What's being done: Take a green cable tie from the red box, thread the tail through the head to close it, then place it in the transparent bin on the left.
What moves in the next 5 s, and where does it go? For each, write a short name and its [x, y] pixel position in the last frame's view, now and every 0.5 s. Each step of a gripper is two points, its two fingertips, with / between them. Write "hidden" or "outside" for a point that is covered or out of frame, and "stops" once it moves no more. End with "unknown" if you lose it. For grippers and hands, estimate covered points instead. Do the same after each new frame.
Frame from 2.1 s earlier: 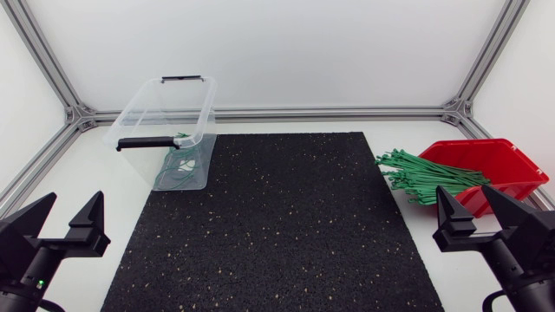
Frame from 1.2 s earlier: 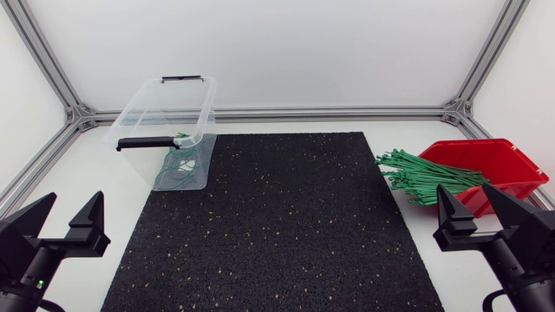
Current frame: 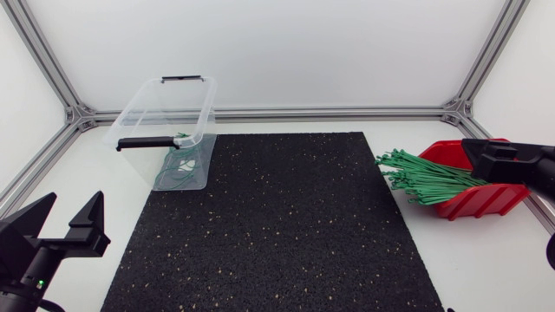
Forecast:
right gripper: [462, 143]/[464, 140] [456, 155]/[476, 141] [451, 172]/[480, 148] [446, 205]/[459, 168] [439, 212]/[442, 188] [431, 212]/[435, 194] [429, 213]/[432, 199] [428, 211]/[430, 201] [429, 209]/[431, 201] [430, 207]/[431, 202] [432, 204]/[432, 201]

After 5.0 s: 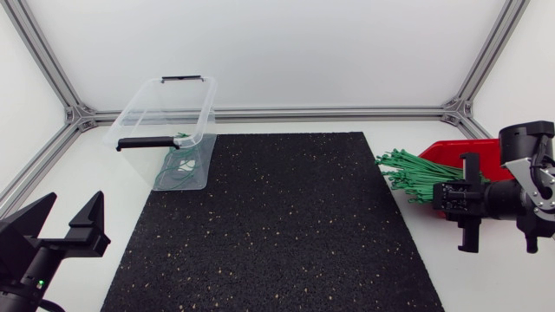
green cable tie: [450, 193] [453, 192] [456, 188] [452, 177] [459, 151] [475, 111] [445, 101] [383, 112] [321, 133] [271, 155] [233, 176]
right gripper: [432, 204]/[432, 201] [435, 202]/[435, 199] [438, 191]/[438, 188] [433, 163]/[433, 161] [455, 113]/[455, 111] [487, 67]/[487, 64] [461, 54]/[461, 51] [396, 63]/[396, 59] [329, 82]/[329, 79] [278, 101]/[278, 99] [241, 121]/[241, 119]

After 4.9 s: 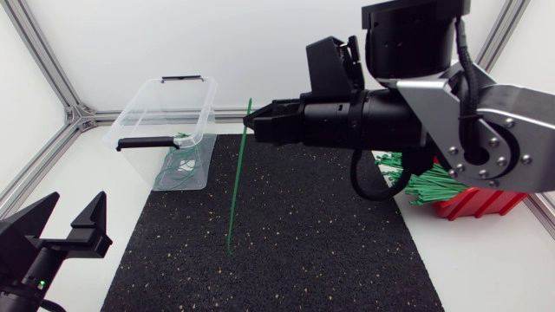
green cable tie: [238, 177] [216, 172] [236, 190] [254, 214] [261, 224] stops
right gripper: [244, 121]/[244, 119] [231, 121]/[231, 119] [262, 147]/[262, 145] [288, 180]/[294, 175] [304, 189]/[320, 177] [319, 201]/[341, 176] [314, 218]/[332, 187] [294, 229]/[305, 198] [268, 237]/[273, 207] [236, 242]/[239, 217] [221, 243]/[224, 222]

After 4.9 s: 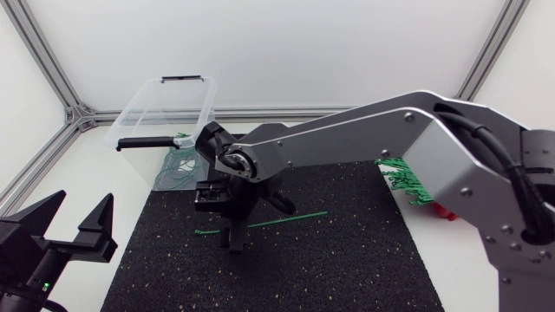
green cable tie: [261, 224] [261, 224] [261, 224] [261, 224] [261, 224] [261, 224] [261, 224] [261, 224] [272, 217] [282, 213] [286, 212]
right gripper: [221, 244]/[224, 221] [221, 241]/[223, 224] [220, 240]/[222, 227] [219, 240]/[221, 229] [219, 239]/[220, 230] [219, 236]/[219, 230] [219, 233]/[219, 230] [220, 231]/[220, 229] [233, 223]/[233, 220] [244, 215]/[244, 213] [247, 211]/[247, 209]

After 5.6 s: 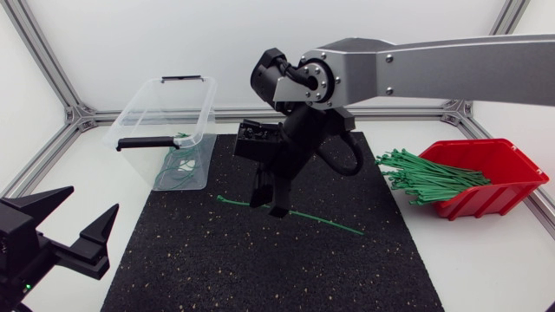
green cable tie: [290, 211] [295, 216] [289, 198] [281, 177] [274, 166] [265, 164] [252, 166] [247, 163] [246, 164] [246, 160] [240, 157]
left gripper: [73, 187]/[118, 205] [120, 178]/[152, 207] [151, 160]/[172, 195] [178, 137]/[191, 172] [192, 124]/[200, 156] [199, 122]/[204, 151] [205, 125]/[206, 148] [206, 130]/[207, 142] [207, 132]/[208, 137] [206, 131]/[206, 134] [198, 128]/[198, 131]
right gripper: [251, 206]/[251, 204] [253, 207]/[252, 205] [250, 185]/[248, 182] [244, 160]/[243, 158] [240, 147]/[238, 145] [233, 146]/[232, 143] [223, 148]/[221, 146] [219, 146]/[217, 143] [219, 146]/[217, 143] [222, 147]/[219, 142] [232, 155]/[227, 142]

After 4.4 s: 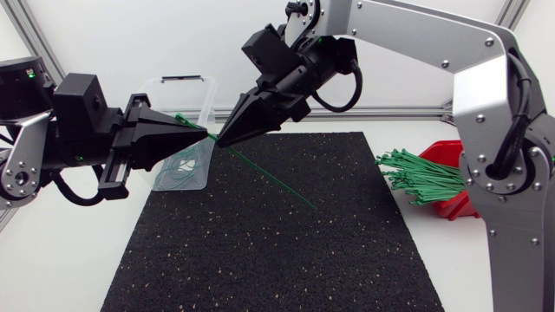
green cable tie: [247, 160] [242, 158] [232, 155] [237, 171] [237, 173] [236, 178] [229, 178] [219, 176] [213, 176] [208, 172] [204, 172]
left gripper: [207, 132]/[208, 135] [199, 127]/[199, 130] [197, 130]/[197, 133] [204, 139]/[204, 141] [202, 134]/[202, 136] [200, 130]/[200, 132] [201, 127]/[201, 129] [202, 119]/[202, 122] [204, 115]/[204, 118] [206, 116]/[206, 118] [208, 117]/[208, 120]
right gripper: [219, 146]/[217, 142] [234, 153]/[227, 142] [224, 162]/[228, 141] [217, 163]/[226, 138] [217, 163]/[227, 140] [215, 165]/[227, 143] [211, 169]/[223, 146] [207, 173]/[219, 151] [203, 178]/[216, 156] [208, 181]/[221, 158] [244, 186]/[257, 156]

